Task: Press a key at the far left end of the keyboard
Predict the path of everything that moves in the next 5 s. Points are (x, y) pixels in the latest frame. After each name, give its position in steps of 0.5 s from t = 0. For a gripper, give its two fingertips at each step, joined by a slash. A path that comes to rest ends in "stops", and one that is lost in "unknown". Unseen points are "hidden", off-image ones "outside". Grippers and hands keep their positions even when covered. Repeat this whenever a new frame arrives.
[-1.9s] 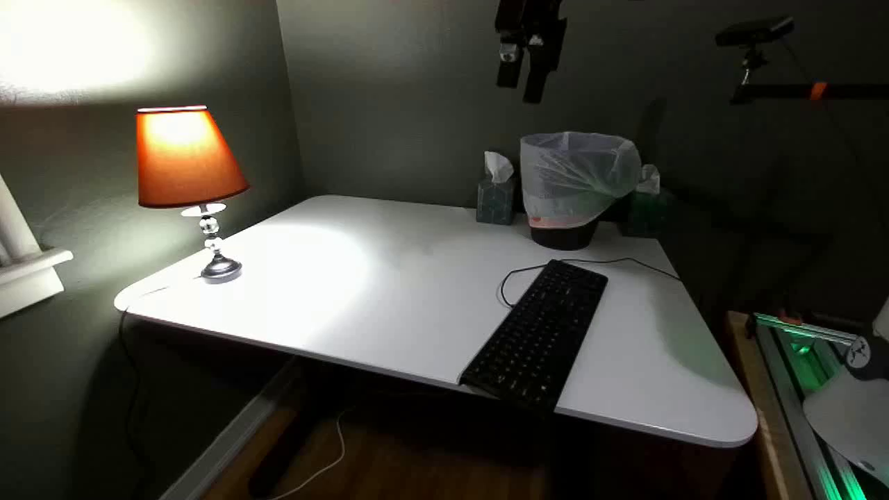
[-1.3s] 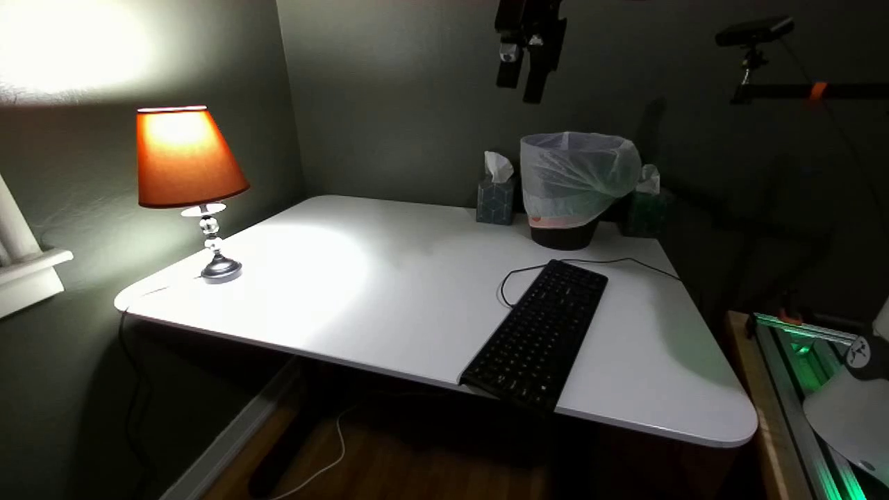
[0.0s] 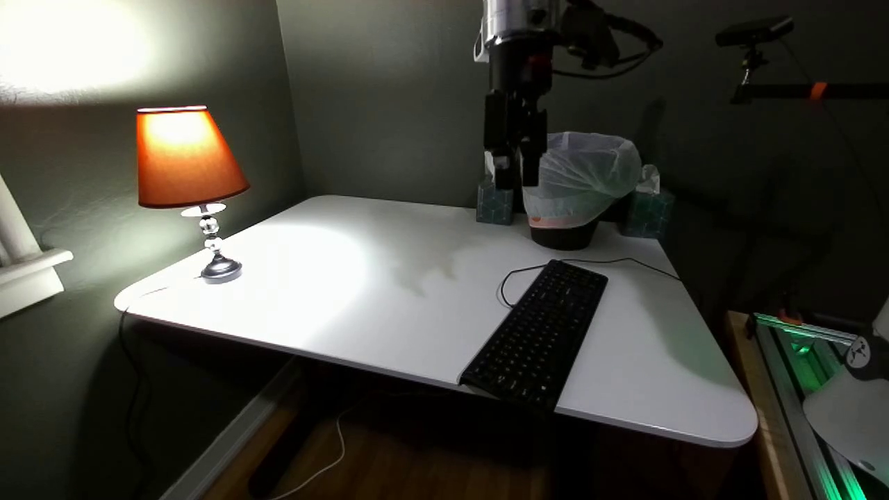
gripper: (530, 186)/(507, 190) (537, 238)/(516, 251) (541, 275)/(522, 295) (523, 309)/(511, 326) (513, 335)/(511, 338) (510, 346)/(510, 347) (507, 352)/(506, 353) (504, 357)/(503, 357) (499, 359)/(499, 360) stops

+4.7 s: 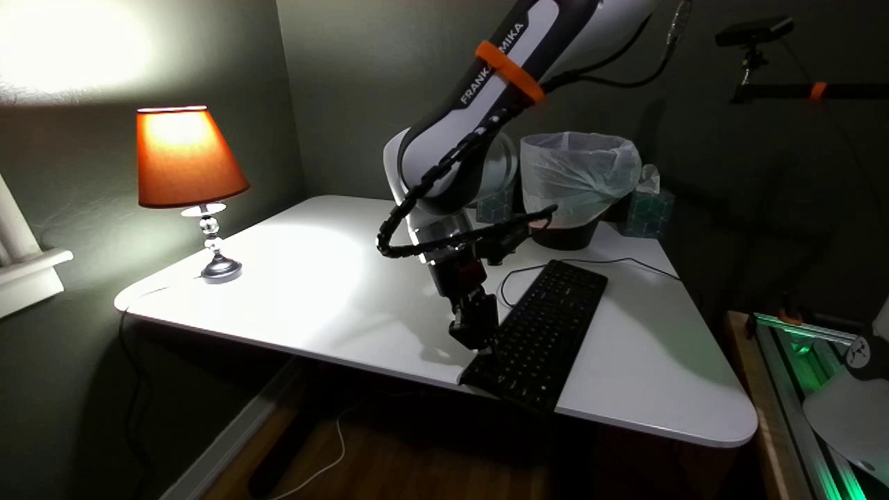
gripper: (497, 364)/(497, 364) (493, 366)/(493, 366) (489, 367)/(489, 368) (487, 369)/(487, 369) (484, 368)/(484, 369) (484, 369)/(484, 370) (485, 369)/(484, 369) (485, 369)/(485, 369) (484, 370)/(484, 370) (481, 363)/(481, 364) (482, 347)/(474, 363)

